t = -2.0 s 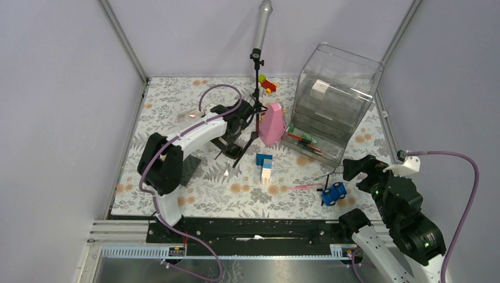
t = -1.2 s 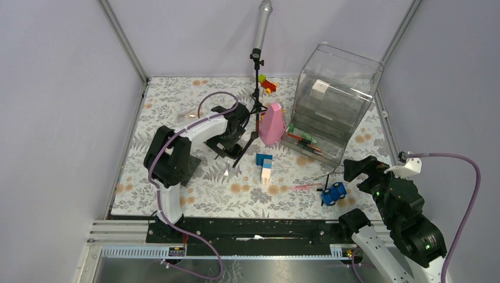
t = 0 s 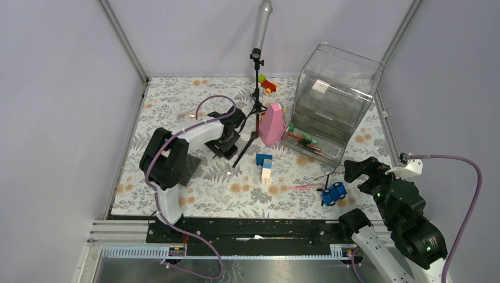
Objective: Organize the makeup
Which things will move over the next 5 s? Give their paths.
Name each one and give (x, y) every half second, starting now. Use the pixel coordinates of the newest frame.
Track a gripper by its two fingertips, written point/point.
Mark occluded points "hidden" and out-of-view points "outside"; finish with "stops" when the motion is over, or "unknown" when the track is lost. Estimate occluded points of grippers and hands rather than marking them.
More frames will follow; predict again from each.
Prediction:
black square compact: (230, 151) hidden hidden hidden hidden (330, 149) stops
robot's left gripper: (221, 154)/(231, 143) (240, 125)/(256, 119) (293, 111)/(309, 119) (308, 130)/(320, 141) (315, 136)/(327, 146) (315, 135)/(332, 149) (267, 112)/(288, 119) (228, 143)/(248, 146) (209, 162)/(228, 151) (215, 167)/(225, 156) (217, 170)/(223, 163)

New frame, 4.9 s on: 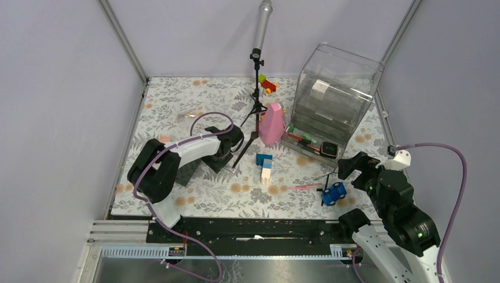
small silvery white cosmetic tube: (230, 169) (230, 170) (227, 169) hidden hidden hidden hidden hidden (309, 128) stops
robot's left gripper: (217, 170)/(223, 163) (220, 165)/(221, 164) (218, 163)/(219, 162) (247, 136)/(248, 135) (292, 120)/(293, 120) (302, 123)/(312, 118) (294, 126)/(313, 122) (224, 124)/(246, 119) (190, 143)/(212, 134) (221, 132)/(240, 125) (242, 125)/(262, 120)
robot's right gripper: (340, 160)/(362, 167) (340, 159)/(362, 167) (340, 160)/(362, 167) (344, 160)/(365, 168) (349, 160)/(370, 168) (351, 160)/(372, 168) (351, 158)/(374, 168) (328, 156)/(351, 163) (327, 160)/(352, 168) (333, 157)/(357, 165) (330, 161)/(354, 167)

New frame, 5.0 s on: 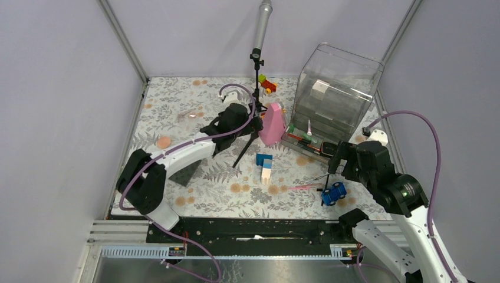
dark red lip gloss tube: (257, 123) (257, 123) (257, 123) (257, 123) (254, 124) (249, 126) (242, 135) (252, 154) hidden hidden hidden
black makeup brush: (246, 149) (246, 149) (246, 149) (246, 149) (244, 150) (241, 155) (237, 163) stops
robot's left gripper: (241, 126)/(261, 121) (243, 125)/(262, 118) (245, 123)/(262, 118) (250, 123)/(261, 121) (250, 123)/(257, 122) (246, 126)/(248, 126) (239, 127)/(241, 127) (261, 148)/(263, 148) (292, 145)/(294, 147) (319, 144)/(318, 147) (324, 137)/(322, 148)
robot's right gripper: (330, 161)/(354, 167) (328, 164)/(352, 169) (326, 164)/(350, 168) (324, 165)/(349, 168) (324, 165)/(348, 169) (324, 165)/(348, 169) (324, 165)/(349, 169) (326, 163)/(350, 168) (358, 152)/(381, 160) (375, 155)/(396, 162) (372, 155)/(394, 163)

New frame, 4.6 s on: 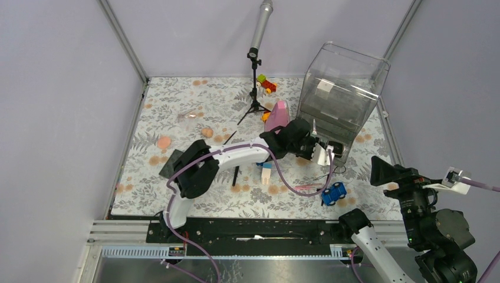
dark red lip gloss tube: hidden hidden (316, 141) (316, 141) (316, 141) (316, 141) (316, 141) (316, 141) (317, 138) (320, 134) (321, 133)
clear organizer drawer: (320, 142) (320, 142) (320, 142) (320, 142) (320, 142) (320, 142) (320, 142) (320, 141) (322, 138) (325, 134) (327, 131)
robot's left gripper: (319, 147)/(318, 149) (324, 133)/(322, 147) (297, 113)/(310, 133) (265, 112)/(288, 122) (233, 123)/(256, 128) (210, 128)/(235, 135) (204, 133)/(228, 141) stops
robot's right gripper: (375, 155)/(396, 162) (369, 153)/(391, 161) (354, 147)/(377, 156) (339, 146)/(362, 154) (323, 152)/(345, 159) (309, 154)/(328, 162) (303, 153)/(313, 156) (306, 153)/(316, 156) (307, 149)/(319, 152) (311, 142)/(326, 146) (314, 138)/(331, 143)

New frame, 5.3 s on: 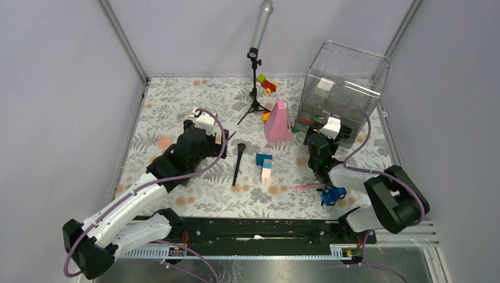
clear organizer drawer: (328, 127) (330, 122) (332, 119) stops
robot's right gripper: (314, 131)/(331, 137) (316, 125)/(333, 131) (322, 116)/(339, 123) (322, 114)/(339, 122) (318, 121)/(334, 129) (318, 122)/(334, 130) (319, 115)/(335, 123) (321, 125)/(332, 135) (327, 132)/(332, 145) (331, 134)/(334, 146) (329, 134)/(329, 144)

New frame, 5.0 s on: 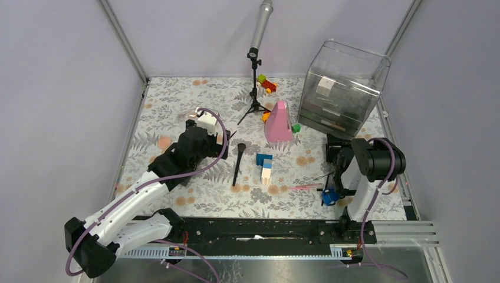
clear organizer drawer: (333, 113) (333, 113) (333, 113) (333, 112) (334, 112) (332, 119) (329, 127) (327, 131) stops
small green cube: (296, 128) (296, 128) (296, 128) (296, 128) (296, 128) (295, 130) (292, 134) (290, 136) stops
robot's right gripper: (329, 133)/(328, 143) (328, 127)/(327, 136) (328, 124)/(328, 132) (329, 124)/(328, 128) (329, 125)/(329, 125) (327, 131)/(327, 131) (326, 138)/(326, 138) (323, 145)/(323, 145) (321, 145)/(321, 145) (320, 145)/(320, 145) (319, 142)/(319, 149)

